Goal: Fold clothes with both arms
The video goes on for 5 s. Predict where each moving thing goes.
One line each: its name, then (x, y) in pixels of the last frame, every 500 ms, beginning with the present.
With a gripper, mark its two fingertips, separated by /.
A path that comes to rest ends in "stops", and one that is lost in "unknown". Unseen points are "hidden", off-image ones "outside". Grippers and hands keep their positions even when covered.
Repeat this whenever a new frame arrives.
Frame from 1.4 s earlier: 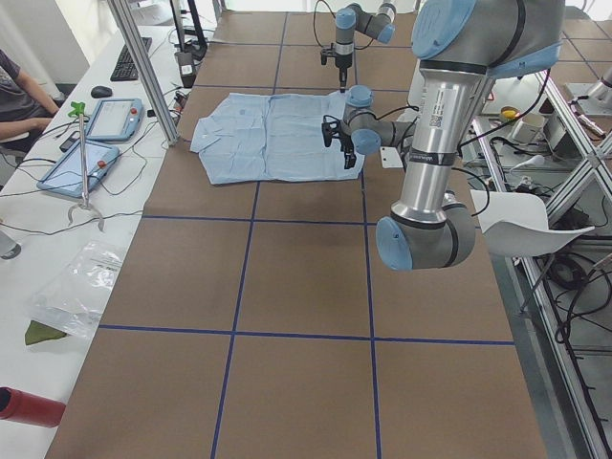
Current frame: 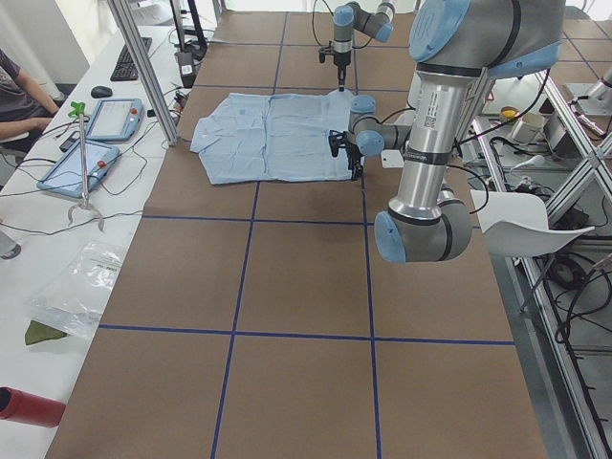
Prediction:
light blue shirt: (277, 138) (277, 138) (277, 138) (277, 138) (275, 137) (273, 137) (267, 136) (260, 135) (254, 134) (245, 134) (242, 134)
robot's left gripper: (354, 180)/(351, 170) (353, 182)/(351, 173) (354, 181)/(352, 172) (354, 180)/(352, 174) (352, 175)/(352, 175) (339, 167)/(339, 167) (313, 162)/(313, 162) (298, 157)/(298, 157) (268, 152)/(268, 152) (233, 161)/(233, 161) (220, 162)/(220, 162)
robot's right gripper: (341, 92)/(341, 92) (341, 92)/(341, 92) (341, 91)/(341, 91) (341, 90)/(341, 90) (340, 89)/(340, 89) (332, 81)/(332, 81) (320, 78)/(320, 78) (303, 66)/(303, 66) (273, 59)/(273, 59) (254, 64)/(254, 64) (240, 71)/(240, 71)

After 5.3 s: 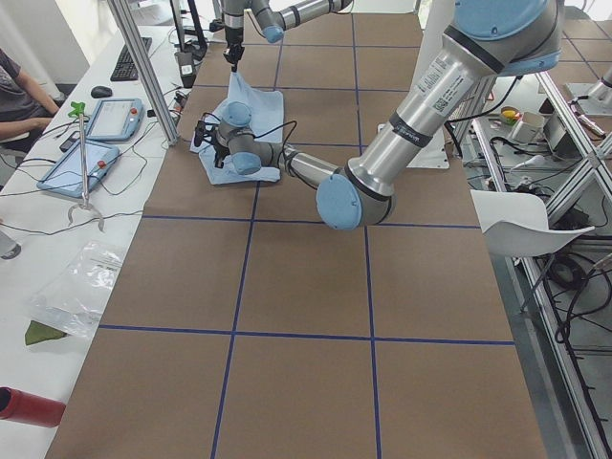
light blue shirt: (242, 134) (242, 135) (241, 136) (241, 137) (241, 138) (241, 139) (241, 139) (241, 139) (241, 139) (241, 139) (257, 130)
robot's left gripper: (217, 162)/(217, 162) (212, 166)/(212, 166) (211, 164)/(211, 164) (211, 165)/(211, 164) (210, 171)/(211, 155) (211, 167)/(213, 146) stops
robot's right gripper: (235, 72)/(235, 72) (232, 75)/(232, 75) (234, 79)/(234, 79) (234, 81)/(234, 81) (231, 83)/(237, 79) (245, 87)/(253, 79) (264, 97)/(270, 89) (271, 98)/(276, 91) (272, 99)/(277, 92) (275, 98)/(276, 96) (283, 91)/(283, 91)

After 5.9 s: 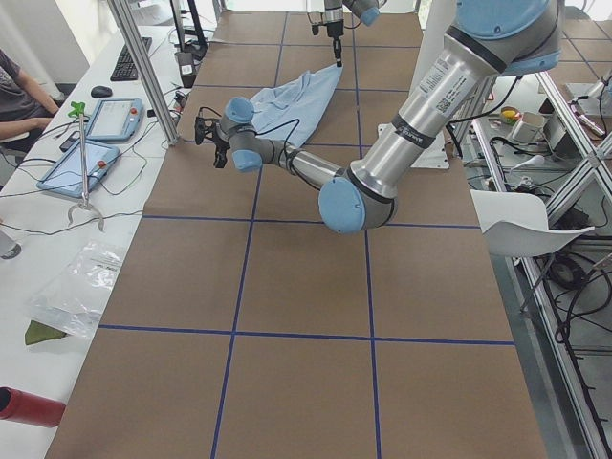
light blue shirt: (285, 114) (313, 113) (338, 112) (338, 112) (338, 112) (338, 112) (338, 112) (338, 112) (338, 112) (338, 112) (330, 115)
robot's left gripper: (216, 165)/(217, 142) (219, 165)/(219, 143) (221, 161)/(222, 139) (245, 150)/(247, 128) (288, 139)/(286, 118) (308, 143)/(302, 123) (310, 148)/(304, 130) (308, 151)/(303, 136) (308, 151)/(304, 139) (308, 149)/(306, 143) (304, 142)/(304, 142)
robot's right gripper: (341, 68)/(341, 68) (390, 77)/(390, 77) (388, 77)/(386, 76) (354, 71)/(351, 70) (330, 65)/(327, 64) (323, 64)/(322, 63) (321, 65)/(320, 63) (319, 64)/(319, 63) stops

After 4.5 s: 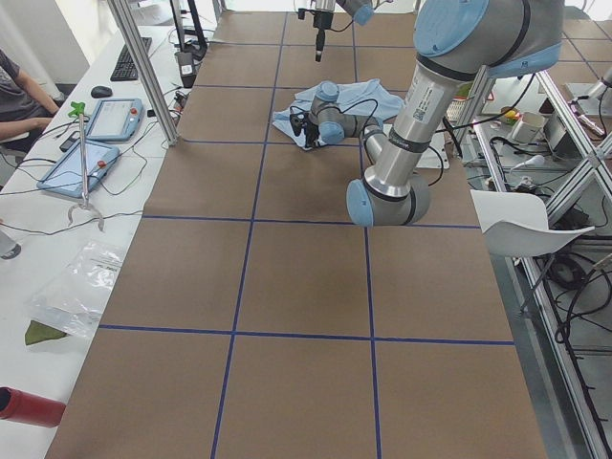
light blue shirt: (338, 112) (330, 115) (322, 119) (304, 128) (292, 132) (284, 135) stops
robot's left gripper: (308, 149)/(306, 144) (304, 142)/(303, 142) (273, 145)/(273, 145) (240, 148)/(240, 148) (222, 140)/(222, 139) (220, 145)/(219, 139) (223, 155)/(222, 134) (244, 165)/(244, 144) (261, 156)/(261, 135) stops
robot's right gripper: (318, 63)/(318, 62) (315, 62)/(316, 60) (314, 61)/(315, 59) (313, 61)/(315, 59) (314, 60)/(315, 58) (314, 61)/(315, 59) (315, 71)/(316, 66) (319, 93)/(320, 83) (324, 116)/(322, 103) (333, 131)/(329, 117) (336, 134)/(332, 120)

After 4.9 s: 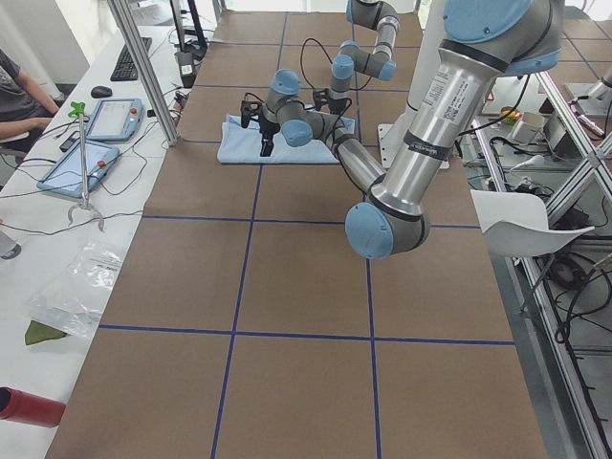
robot's right gripper: (335, 134)/(332, 120) (336, 132)/(333, 117) (333, 127)/(330, 112) (333, 120)/(329, 104) (332, 117)/(329, 101) (332, 102)/(327, 87) (329, 97)/(324, 82) (316, 111)/(310, 96) (299, 122)/(293, 108) (295, 125)/(289, 110) (291, 119)/(285, 105)

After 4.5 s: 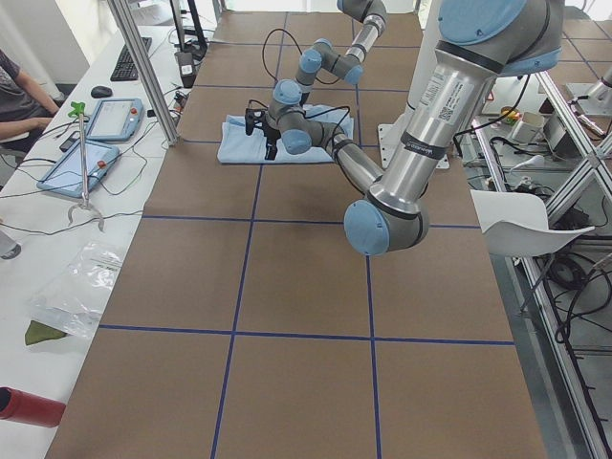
robot's left gripper: (267, 159)/(267, 138) (268, 158)/(267, 137) (270, 154)/(269, 133) (274, 152)/(272, 131) (311, 142)/(305, 122) (341, 149)/(332, 131) (354, 157)/(344, 140) (355, 159)/(345, 142) (355, 159)/(345, 144) stops
robot's right gripper: (295, 125)/(289, 110) (291, 119)/(285, 104) (280, 95)/(273, 81) (283, 87)/(275, 74) (298, 81)/(292, 71) (305, 79)/(300, 71) stops

